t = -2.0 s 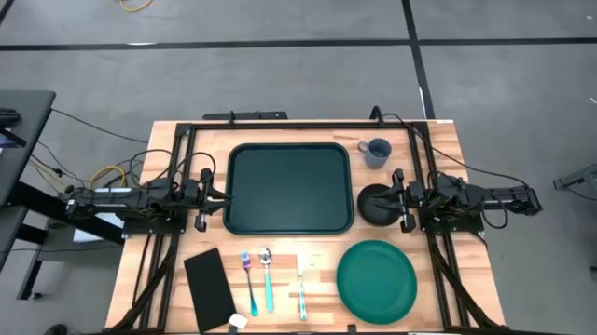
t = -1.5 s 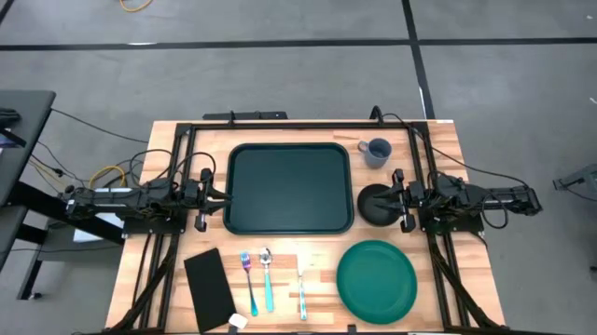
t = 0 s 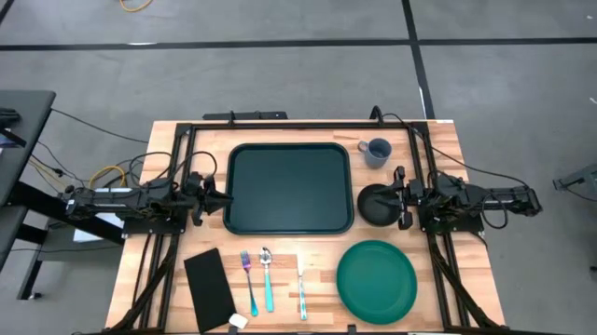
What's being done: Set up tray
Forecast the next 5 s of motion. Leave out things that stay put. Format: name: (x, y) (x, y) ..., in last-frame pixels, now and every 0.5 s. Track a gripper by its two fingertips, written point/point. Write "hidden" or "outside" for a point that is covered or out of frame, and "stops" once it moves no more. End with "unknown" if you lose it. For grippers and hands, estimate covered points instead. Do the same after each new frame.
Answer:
blue-grey mug: (376, 153) (376, 153) (376, 153) (376, 153) (376, 153) (376, 153) (376, 153) (376, 153) (376, 152) (373, 147) (355, 143)
robot's right gripper: (373, 200)/(372, 193) (375, 192)/(374, 186) (384, 166)/(381, 167) (387, 155)/(386, 155) (372, 155)/(378, 154) (370, 153)/(375, 150) (369, 157)/(374, 153) (369, 157)/(374, 153) (369, 158)/(372, 156) (370, 156)/(371, 156) (344, 147)/(344, 147)

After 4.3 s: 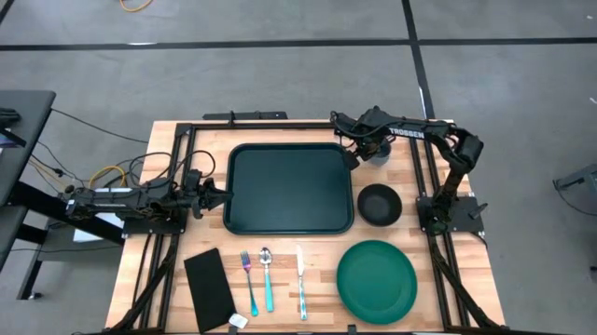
blue-grey mug: (376, 151) (368, 141) (337, 146) (334, 148) (331, 151) (330, 152) (330, 152) hidden (330, 152) stops
robot's right gripper: (368, 156)/(369, 156) (360, 147)/(360, 147) (331, 153)/(331, 153) (323, 157)/(323, 157) (324, 157)/(324, 157) (323, 158)/(325, 157) (318, 155)/(325, 150) (314, 160)/(322, 150) (337, 217)/(348, 209) (394, 268)/(407, 266) (409, 287)/(422, 286)

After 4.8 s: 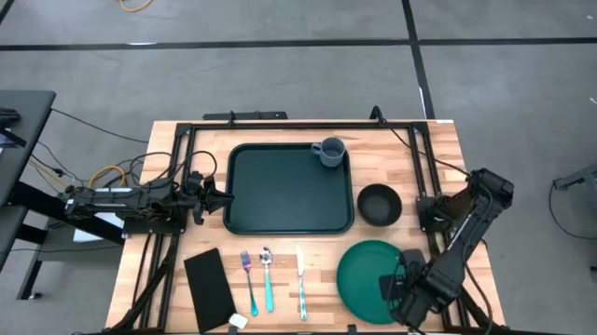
green plate: (377, 282) (377, 282) (375, 286) (370, 290) (357, 285) (337, 262) (310, 214) (310, 203) (310, 193) stops
robot's right gripper: (405, 287)/(418, 286) (411, 282)/(423, 281) (410, 286)/(418, 286) (410, 290)/(411, 290) (396, 281)/(396, 281) (376, 259)/(376, 259) (344, 213)/(344, 213) (340, 197)/(340, 197) (342, 191)/(342, 191) (347, 191)/(348, 191) (342, 185)/(349, 184)

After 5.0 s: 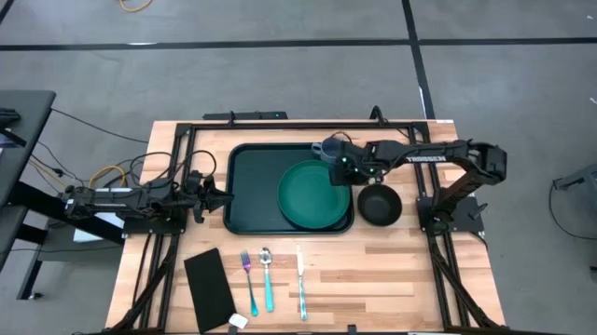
black bowl: (380, 205) (380, 205) (380, 205) (380, 205) (382, 204) (384, 202) (384, 202) (384, 202) (380, 199) (374, 195) (365, 191)
robot's right gripper: (342, 185)/(349, 184) (351, 188)/(357, 185) (361, 221)/(366, 216) (365, 227)/(369, 221) (359, 225)/(364, 219) (364, 224)/(367, 219) (361, 219)/(364, 215) (366, 218)/(369, 215) (365, 214)/(366, 212) (366, 213)/(366, 213) (343, 205)/(343, 205)

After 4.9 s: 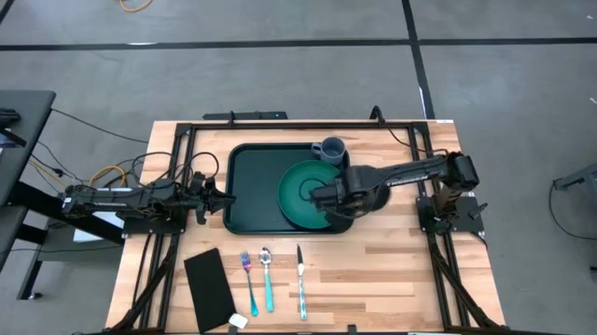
black bowl: (368, 192) (349, 191) (332, 190) (320, 190) stops
robot's right gripper: (353, 206)/(353, 206) (325, 199)/(325, 199) (317, 210)/(317, 210) (313, 209)/(313, 209) (311, 206)/(311, 206) (309, 208)/(309, 208) (310, 208)/(310, 208) (310, 209)/(311, 206) (302, 206)/(304, 202) (302, 198)/(304, 193) (333, 190)/(333, 187)

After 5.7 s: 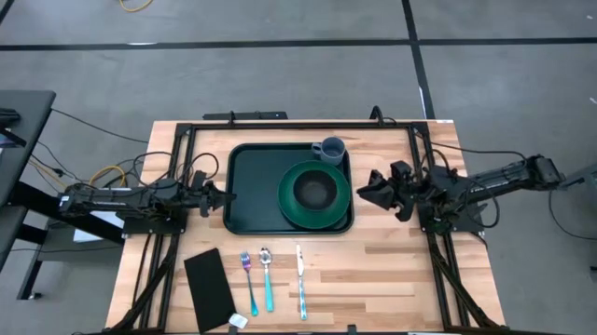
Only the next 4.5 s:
robot's left gripper: (237, 195)/(237, 196) (236, 210)/(236, 211) (238, 203)/(238, 205) (238, 191)/(238, 192) (222, 209)/(223, 211) (206, 244)/(207, 246) (210, 258)/(213, 265) (210, 255)/(213, 264) (210, 255)/(212, 264) (212, 260)/(212, 260)
robot's right gripper: (360, 195)/(357, 192) (351, 197)/(350, 195) (351, 195)/(349, 192) (350, 189)/(349, 189) (346, 194)/(344, 192) (346, 196)/(345, 194) (347, 200)/(345, 198) stops

